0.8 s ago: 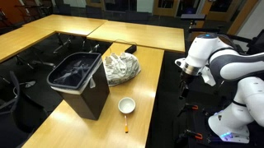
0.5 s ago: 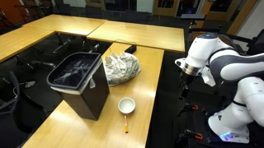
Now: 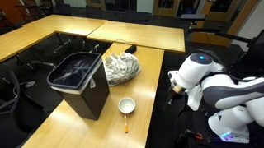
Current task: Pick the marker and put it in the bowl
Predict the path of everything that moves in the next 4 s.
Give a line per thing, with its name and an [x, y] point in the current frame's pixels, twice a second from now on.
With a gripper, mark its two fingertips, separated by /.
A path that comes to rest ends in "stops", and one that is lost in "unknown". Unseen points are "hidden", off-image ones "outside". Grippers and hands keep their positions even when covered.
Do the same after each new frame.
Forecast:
black robot gripper: [164, 109]/[165, 99] [142, 120]/[140, 113] [131, 123]/[134, 119] [122, 126]/[130, 124] [123, 125]/[127, 125] [123, 122]/[126, 122] [126, 108]/[128, 108] [126, 104]/[129, 104] [122, 104]/[130, 104]

